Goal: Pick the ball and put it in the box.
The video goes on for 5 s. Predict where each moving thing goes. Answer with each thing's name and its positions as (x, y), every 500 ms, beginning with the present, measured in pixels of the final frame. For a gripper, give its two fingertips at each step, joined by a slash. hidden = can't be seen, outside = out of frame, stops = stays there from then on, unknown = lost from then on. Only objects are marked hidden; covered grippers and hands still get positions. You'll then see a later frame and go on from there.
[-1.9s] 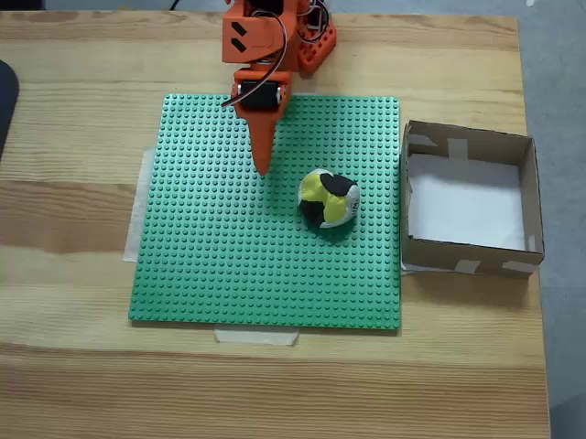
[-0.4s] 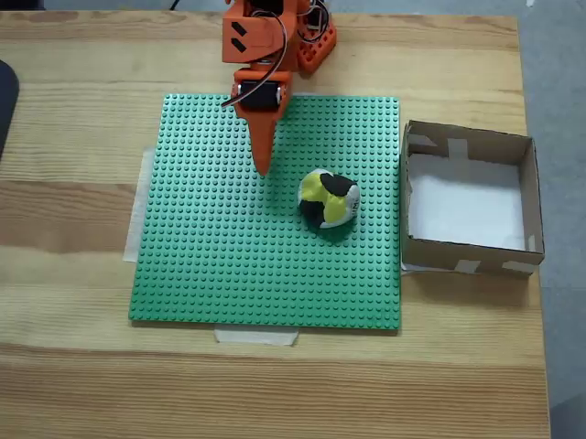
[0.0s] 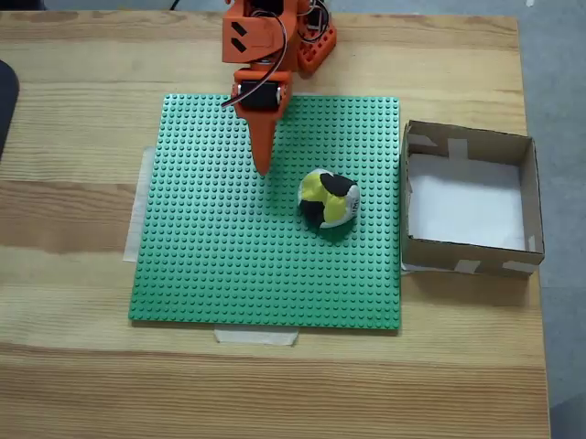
orange robot gripper: (263, 174)/(264, 171) (263, 174)/(264, 171) (263, 174)/(264, 171) (263, 174)/(264, 171) (263, 174)/(264, 171) (263, 174)/(264, 171) (262, 167)/(263, 165) (267, 160)/(268, 157) (286, 155)/(286, 152) (306, 161)/(305, 155) (330, 175)/(325, 160)

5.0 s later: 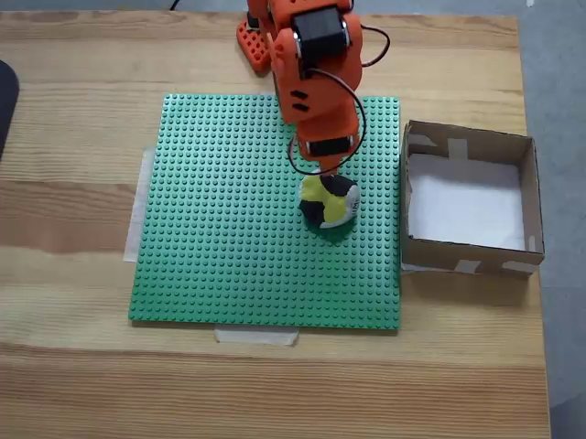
yellow, black and white ball: (329, 198) (329, 198) (329, 198) (329, 198) (329, 197) (329, 195) (329, 192) (337, 189) (358, 185) (419, 157) (463, 134)
orange robot gripper: (330, 175)/(325, 160) (331, 207)/(323, 163) (336, 215)/(325, 168) (338, 220)/(325, 174) (336, 216)/(325, 175) (335, 211)/(325, 176) (334, 203)/(325, 173) (342, 196)/(333, 171) (363, 191)/(352, 167) (425, 162)/(409, 144) (472, 137)/(454, 122)

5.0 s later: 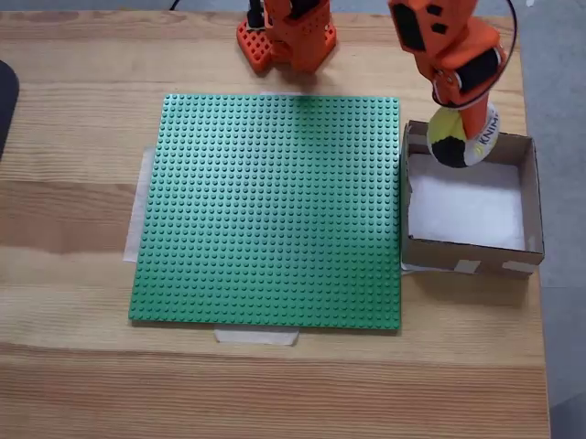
yellow, black and white ball: (463, 134) (482, 159) (477, 178) (471, 185) (472, 189) (476, 196) (478, 200) stops
orange robot gripper: (472, 137)/(454, 122) (492, 161)/(472, 145) (487, 179)/(467, 162) (481, 188)/(462, 169) (482, 192)/(461, 172) (489, 196)/(463, 171) (494, 187)/(468, 165) (468, 162)/(455, 152) (394, 155)/(390, 151) (317, 162)/(316, 159) (277, 162)/(277, 160)

